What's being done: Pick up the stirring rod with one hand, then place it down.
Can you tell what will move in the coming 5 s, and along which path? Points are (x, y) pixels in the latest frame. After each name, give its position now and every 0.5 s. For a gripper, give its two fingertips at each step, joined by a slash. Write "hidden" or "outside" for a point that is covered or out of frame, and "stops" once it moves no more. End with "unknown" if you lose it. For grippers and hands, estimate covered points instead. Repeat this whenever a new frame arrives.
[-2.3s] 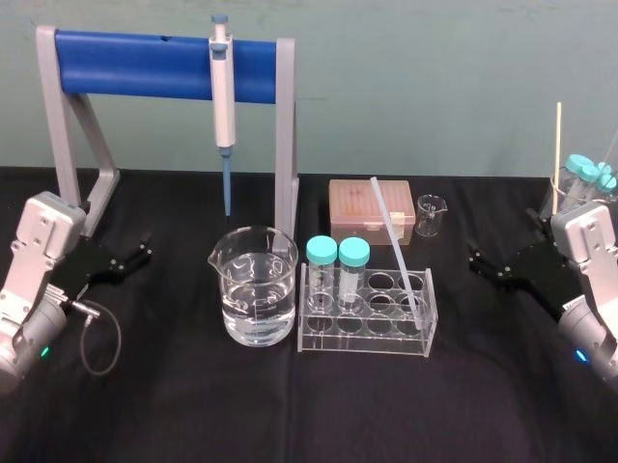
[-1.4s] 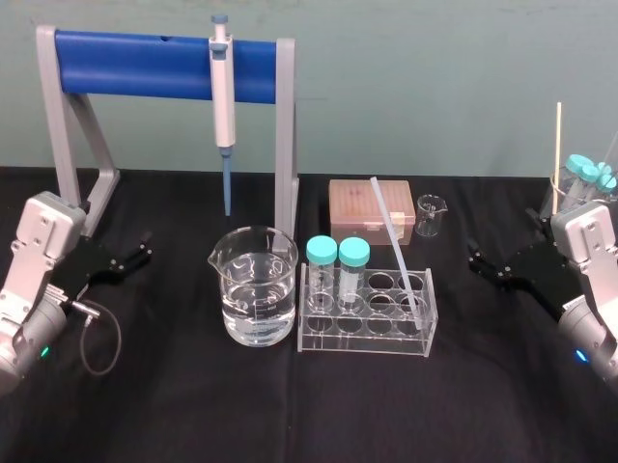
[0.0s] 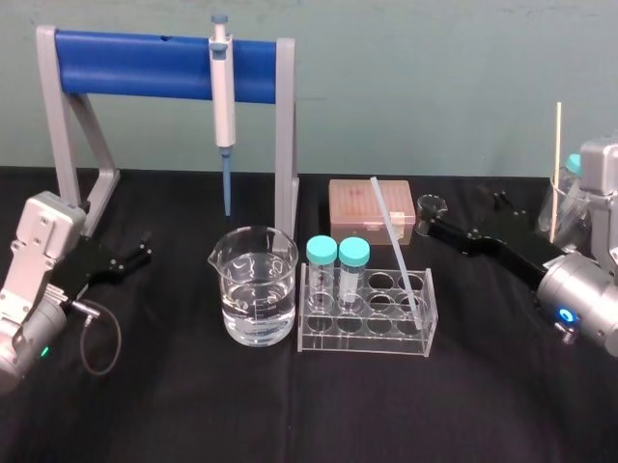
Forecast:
translucent white stirring rod: (397, 254) (397, 254) (397, 254) (397, 254) (397, 254) (397, 254) (398, 254) (399, 253) (402, 239) (414, 201) (437, 171)
robot's right gripper: (421, 206)/(468, 189) (376, 209)/(420, 189) (359, 209)/(402, 187) (353, 212)/(396, 191) (354, 214)/(397, 192) (357, 212)/(395, 193) (367, 206)/(386, 197) (377, 204)/(381, 202) (380, 192)/(385, 190) (396, 158)/(401, 156) (436, 100)/(441, 98)

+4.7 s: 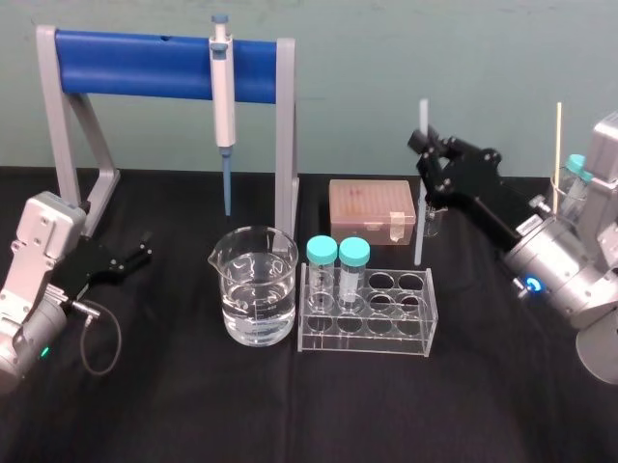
translucent white stirring rod: (422, 182) (447, 164) (459, 158) (459, 160) (457, 162) (455, 163) (455, 165) (441, 175) (427, 186) (413, 196) (408, 209)
robot's right gripper: (412, 130)/(417, 128) (445, 98)/(449, 96) (451, 107)/(456, 104) (449, 108)/(454, 105) (447, 110)/(452, 107) (445, 111)/(450, 108) (444, 113)/(449, 110) (440, 114)/(445, 112) (432, 117)/(437, 114) (400, 146)/(404, 143) (392, 167)/(396, 165)

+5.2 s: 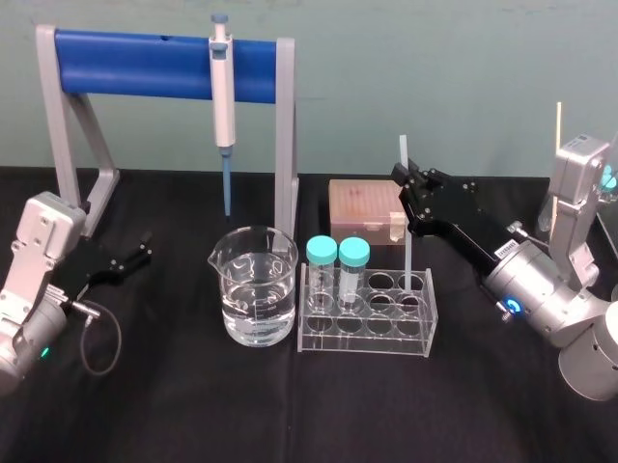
translucent white stirring rod: (407, 214) (406, 220) (407, 232) (408, 244) (404, 246) (401, 249) (397, 255) stops
robot's right gripper: (393, 165)/(397, 163) (392, 173)/(396, 171) (394, 185)/(398, 183) (394, 198)/(399, 196) (396, 200)/(400, 198) (385, 201)/(404, 192) (374, 205)/(414, 187) (373, 205)/(418, 185) (443, 181)/(497, 175) (446, 191)/(500, 187) (446, 190)/(500, 185)

